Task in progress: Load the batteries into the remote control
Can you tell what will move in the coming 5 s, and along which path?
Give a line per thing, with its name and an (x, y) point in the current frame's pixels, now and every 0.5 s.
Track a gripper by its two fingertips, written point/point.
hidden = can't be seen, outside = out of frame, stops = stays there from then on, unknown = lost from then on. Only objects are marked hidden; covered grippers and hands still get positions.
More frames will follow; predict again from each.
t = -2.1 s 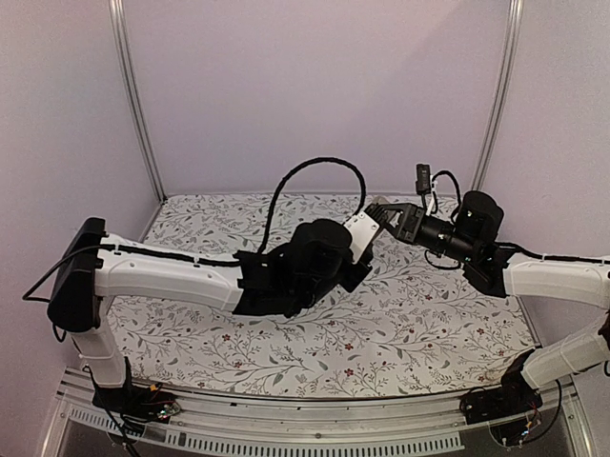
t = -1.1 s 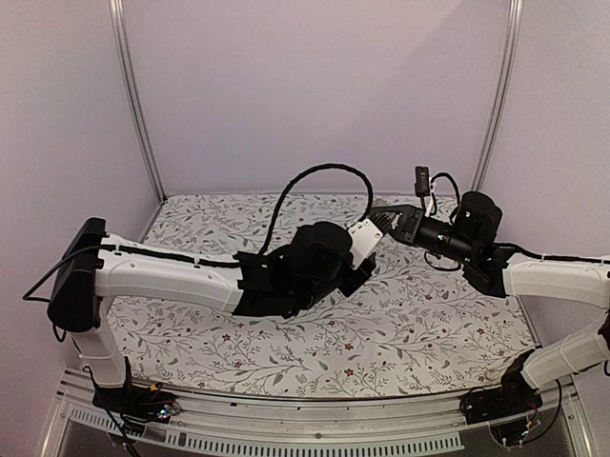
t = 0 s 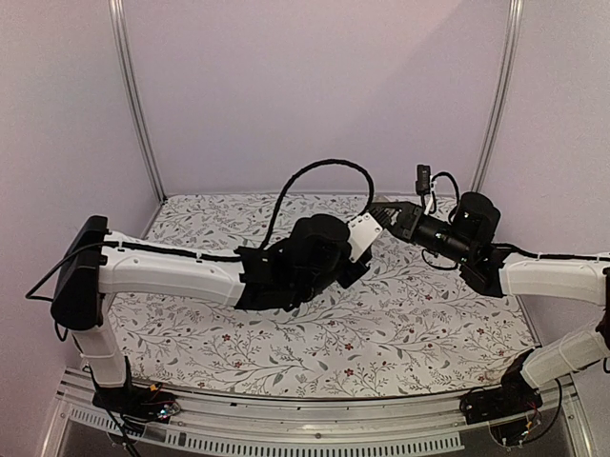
gray remote control: (367, 229) (365, 232) (363, 235) (360, 239) (359, 242) (360, 244) (362, 244) (363, 243) (365, 243) (369, 242) (371, 242)
robot's left gripper: (358, 232)/(369, 245) (357, 238)/(366, 249) (352, 237)/(370, 259) (348, 239)/(368, 266) (352, 234)/(371, 257) (355, 232)/(375, 255) (359, 239)/(376, 261) (360, 243)/(376, 261) (360, 241)/(377, 259) (364, 236)/(381, 250) (367, 242)/(377, 252)
robot's right gripper: (368, 209)/(370, 210) (366, 212)/(369, 214) (365, 214)/(367, 215) (365, 222)/(367, 223) (363, 225)/(365, 226) (365, 228)/(367, 229) (367, 226)/(370, 227) (368, 225)/(370, 227) (369, 225)/(371, 227) (373, 220)/(375, 222) (374, 223)/(376, 225)

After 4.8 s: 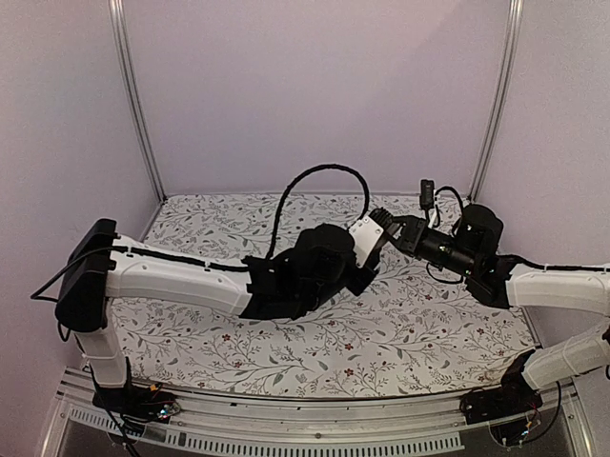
gray remote control: (371, 242) (370, 242) (370, 242) (369, 248) (370, 256) (369, 257) (369, 256) (368, 254) (367, 255) (354, 267) (355, 276)
orange battery: hidden hidden hidden (364, 256) (365, 263) (365, 263) (364, 263) (364, 260) (363, 262) hidden (322, 302)
robot's left gripper: (366, 240)/(378, 251) (367, 245)/(377, 258) (357, 247)/(375, 272) (335, 229)/(355, 256) (349, 258)/(360, 280) (354, 262)/(364, 275) (346, 254)/(363, 273) (331, 247)/(346, 266) (345, 251)/(355, 264) (291, 272)/(308, 282) (286, 280)/(306, 290)
robot's right gripper: (374, 222)/(376, 224) (373, 225)/(375, 227) (374, 222)/(376, 224) (373, 234)/(374, 234) (371, 238)/(371, 236) (369, 238)/(369, 237) (369, 237)/(370, 236) (371, 231)/(372, 232) (367, 238)/(370, 239) (346, 255)/(352, 252) (340, 271)/(345, 266)

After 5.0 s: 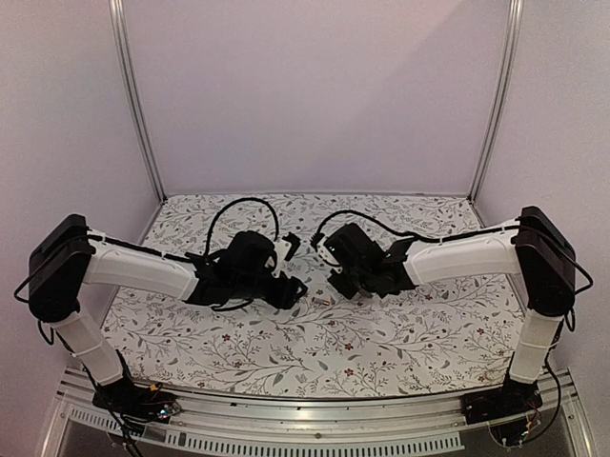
gray remote control: (355, 277) (390, 254) (395, 258) (399, 256) (401, 252) (402, 252) (402, 253) (403, 252) (404, 251) (392, 248) (376, 235)
orange battery: (322, 302) (319, 307) (320, 308) (320, 308) hidden hidden hidden hidden hidden (325, 247) (368, 235)
robot's left gripper: (286, 280)/(306, 290) (305, 278)/(325, 293) (303, 294)/(327, 298) (309, 303)/(329, 297) (307, 309)/(324, 304) (317, 309)/(319, 309) (324, 310)/(326, 310) (320, 307)/(334, 310) (325, 302)/(329, 304) (319, 258)/(321, 259) (368, 232)/(369, 234)
robot's right gripper: (341, 271)/(345, 265) (380, 240)/(386, 238) (389, 242)/(394, 241) (395, 237)/(400, 236) (397, 235)/(402, 234) (399, 234)/(404, 233) (398, 236)/(403, 235) (399, 235)/(404, 234) (401, 234)/(405, 234) (393, 229)/(395, 230) (384, 214)/(384, 215)

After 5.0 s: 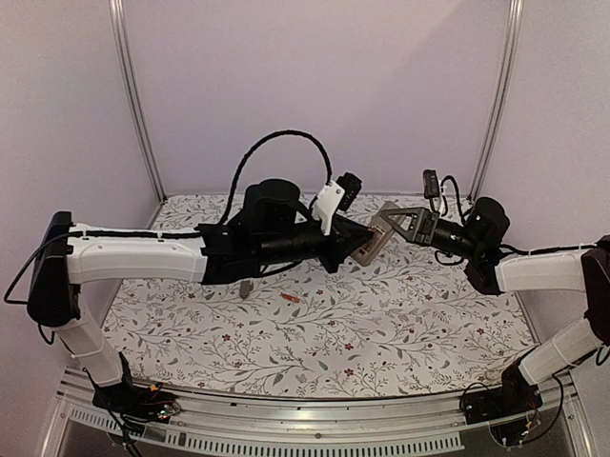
gray remote control: (376, 234) (372, 232) (373, 231) (373, 232) (372, 233) (368, 238) (361, 243) (358, 245) (360, 238) (363, 223) (362, 221)
orange battery: (371, 234) (375, 228) (374, 229) (373, 231) (370, 233) (363, 243) (358, 249) (356, 250) (357, 242) (359, 227) (359, 224)
robot's left gripper: (369, 233)/(371, 234) (374, 231)/(376, 233) (373, 230)/(377, 234) (369, 231)/(380, 241) (364, 224)/(382, 240) (331, 207)/(348, 217) (347, 234)/(357, 237) (352, 243)/(357, 244) (336, 249)/(352, 251) (332, 236)/(354, 230) (343, 229)/(362, 218)
robot's right gripper: (382, 214)/(382, 215) (379, 212)/(378, 213) (380, 211)/(379, 212) (380, 211)/(379, 212) (379, 213)/(378, 214) (377, 217)/(376, 218) (367, 223)/(365, 224) (365, 223)/(363, 224) (365, 219)/(364, 220) (371, 202)/(370, 203) (371, 199)/(370, 200)

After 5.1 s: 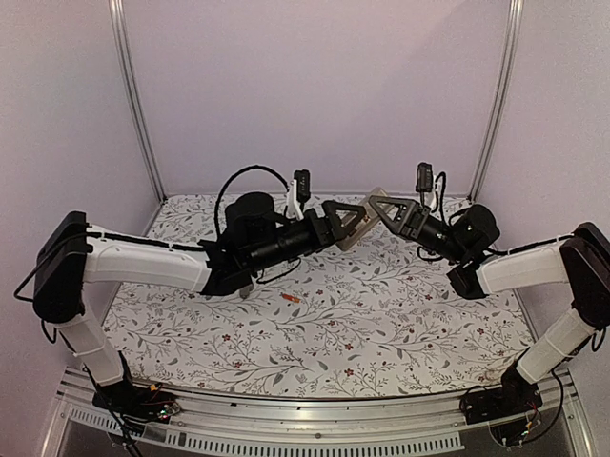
gray remote control: (362, 220) (363, 220) (364, 219) (365, 218) (366, 218) (369, 221) (374, 236) (379, 251) (382, 256) (387, 256) (389, 255)
orange battery: (358, 224) (359, 224) (360, 223) (361, 222) (362, 221) (365, 226) (370, 242) (376, 257) (380, 262) (384, 262) (385, 261)
robot's left gripper: (345, 224)/(364, 211) (350, 225)/(368, 213) (352, 225)/(366, 216) (354, 225)/(365, 218) (347, 229)/(359, 224) (330, 231)/(357, 228) (282, 216)/(313, 232) (279, 274)/(292, 300) (287, 283)/(288, 301) (289, 294)/(289, 303) (292, 303)/(292, 305)
robot's right gripper: (370, 200)/(370, 201) (369, 201)/(369, 202) (370, 200)/(370, 200) (371, 198)/(370, 199) (375, 197)/(374, 198) (379, 195)/(378, 196) (383, 217)/(383, 218) (383, 234)/(384, 235) (387, 237)/(387, 238) (392, 237)/(393, 238) (394, 236)/(395, 238)

